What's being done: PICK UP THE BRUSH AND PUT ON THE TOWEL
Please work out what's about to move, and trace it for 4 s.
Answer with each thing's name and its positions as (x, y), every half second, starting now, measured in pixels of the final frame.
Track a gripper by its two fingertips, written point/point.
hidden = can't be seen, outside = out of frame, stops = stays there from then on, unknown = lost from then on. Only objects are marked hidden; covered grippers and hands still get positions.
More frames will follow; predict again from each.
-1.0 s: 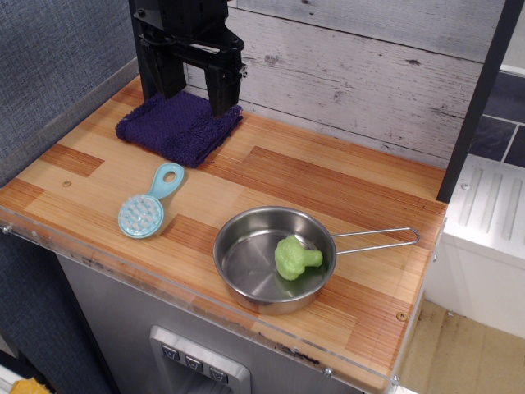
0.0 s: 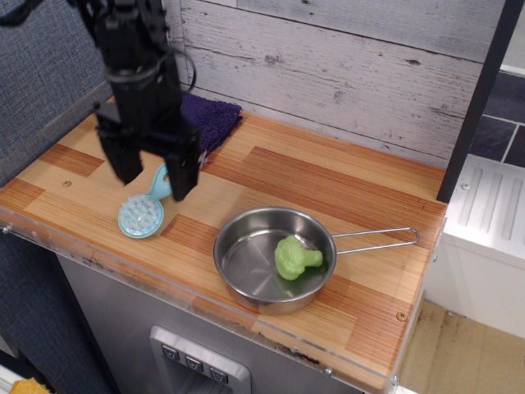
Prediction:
light blue brush: (149, 204) (153, 203) (165, 199) (213, 137) (317, 138) (325, 165) (327, 175) stops
black gripper: (130, 181)/(181, 198) (126, 209)/(177, 230) (139, 213)/(182, 231) (189, 150)/(234, 169) (292, 154)/(332, 174) (303, 173)/(340, 198) (304, 172)/(342, 201) (247, 124)/(295, 150) (218, 138)/(267, 162)

